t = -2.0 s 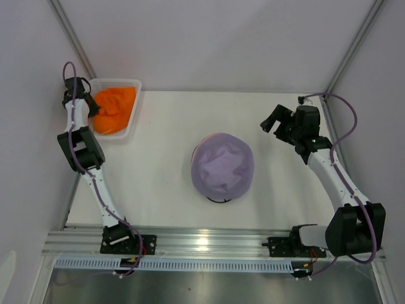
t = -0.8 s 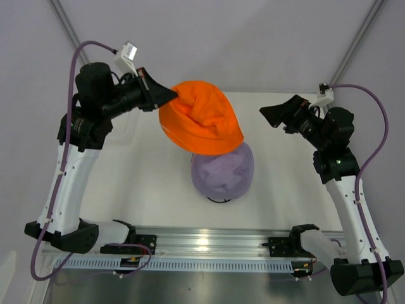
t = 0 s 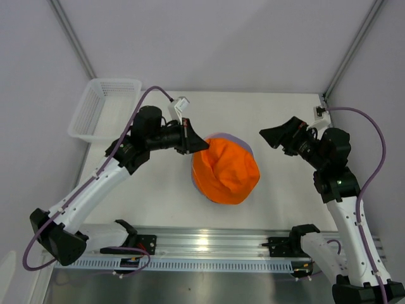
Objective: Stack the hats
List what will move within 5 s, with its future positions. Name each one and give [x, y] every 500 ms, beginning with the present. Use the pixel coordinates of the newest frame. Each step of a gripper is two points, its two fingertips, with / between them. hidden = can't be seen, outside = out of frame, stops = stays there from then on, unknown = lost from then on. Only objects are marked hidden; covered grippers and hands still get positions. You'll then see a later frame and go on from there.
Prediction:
orange bucket hat: [225, 170] [228, 168] [227, 163] [228, 165] [227, 168] [226, 168] [231, 157] [229, 159] [229, 161] [229, 161] [226, 156]
purple bucket hat: [223, 167] [225, 165] [224, 165] [224, 165] [225, 165] [225, 165] [224, 165] [224, 165] [223, 165] [223, 165] [215, 162]
robot's left gripper: [209, 146]/[209, 146] [209, 142]/[209, 142] [213, 130]/[213, 130] [220, 134]/[221, 135] [210, 135]/[223, 143] [208, 136]/[221, 142] [192, 132]/[209, 135] [180, 157]/[190, 151] [197, 161]/[204, 158] [205, 160]/[205, 160] [198, 151]/[198, 151]
robot's right gripper: [261, 131]/[275, 136] [254, 145]/[267, 150] [252, 150]/[264, 154] [254, 150]/[266, 153] [240, 148]/[249, 151] [235, 151]/[235, 151] [243, 129]/[243, 129] [243, 139]/[243, 139] [247, 140]/[247, 140] [246, 141]/[246, 141] [258, 128]/[274, 136]

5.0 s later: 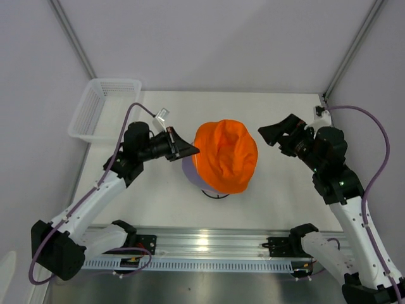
orange bucket hat: [225, 156] [227, 158] [223, 145] [219, 133] [213, 135] [215, 138] [215, 145] [219, 158] [218, 170] stops
robot's left gripper: [198, 150]/[198, 150] [200, 154]/[200, 154] [194, 129]/[194, 129] [188, 126]/[188, 126] [179, 136]/[179, 136] [179, 143]/[179, 143] [183, 153]/[183, 153] [189, 165]/[189, 165] [190, 168]/[190, 168] [195, 165]/[195, 165] [197, 157]/[197, 157]
robot's right gripper: [260, 129]/[276, 137] [254, 150]/[266, 161] [260, 135]/[273, 146] [260, 136]/[274, 147] [253, 150]/[253, 167] [256, 137]/[247, 155] [249, 132]/[245, 144] [254, 115]/[254, 115] [255, 150]/[260, 155] [243, 158]/[253, 162] [238, 156]/[248, 154]

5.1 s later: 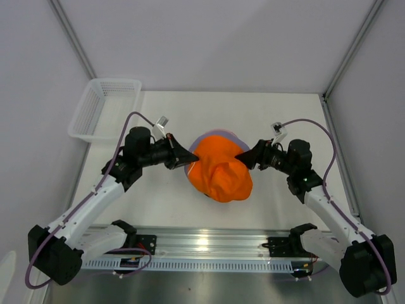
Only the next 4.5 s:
orange bucket hat: [220, 169] [222, 161] [222, 163] [221, 162] [221, 159] [215, 158] stops
robot's left gripper: [198, 158]/[198, 158] [199, 157]/[199, 157] [194, 149]/[194, 149] [194, 157]/[194, 157] [194, 156]/[194, 156] [188, 154]/[188, 154] [168, 165]/[183, 156] [132, 108]/[155, 103] [118, 131]/[143, 130] unknown
robot's right gripper: [236, 156]/[245, 155] [243, 148]/[243, 148] [240, 140]/[240, 140] [239, 143]/[239, 143] [238, 140]/[238, 140] [232, 140]/[232, 140] [232, 143]/[249, 146] [266, 101]/[290, 105] [285, 113]/[311, 119] unknown

